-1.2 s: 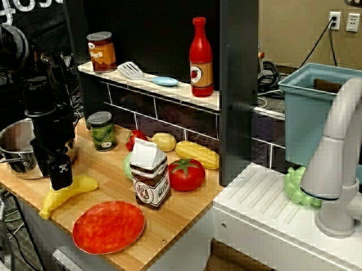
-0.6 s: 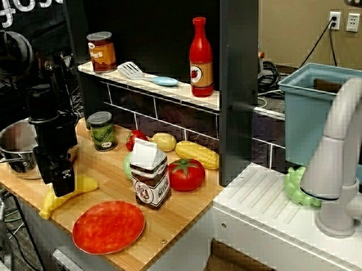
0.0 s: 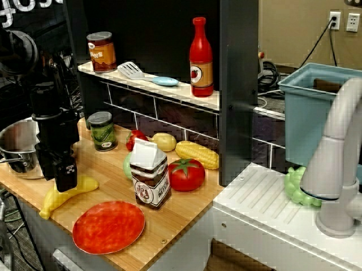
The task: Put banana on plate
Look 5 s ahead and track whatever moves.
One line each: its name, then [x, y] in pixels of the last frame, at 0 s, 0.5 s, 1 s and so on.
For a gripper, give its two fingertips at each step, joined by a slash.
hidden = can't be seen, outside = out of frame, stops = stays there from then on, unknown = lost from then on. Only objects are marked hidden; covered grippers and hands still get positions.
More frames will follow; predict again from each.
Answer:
yellow banana: [67, 193] [68, 192] [70, 190] [71, 189] [61, 196] [49, 206] [47, 214] [62, 217] [85, 208] [89, 212] [93, 216]
black robot gripper: [67, 189]/[50, 178] [71, 192]/[55, 180] [75, 194]/[59, 181] [80, 197]/[64, 183] [71, 205]/[55, 191] [60, 215]/[44, 200] [58, 223]/[42, 208] [73, 227]/[57, 211] [96, 217]/[79, 203] [101, 220]/[83, 205] [105, 222]/[86, 208]

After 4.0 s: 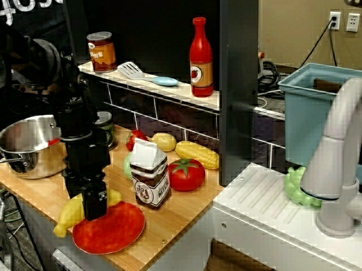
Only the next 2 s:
yellow banana: [85, 208] [89, 212] [93, 216] [97, 220] [100, 223]
black robot gripper: [96, 217]/[79, 203] [101, 220]/[83, 205] [105, 222]/[86, 208] [109, 224]/[89, 210] [112, 225]/[91, 212]

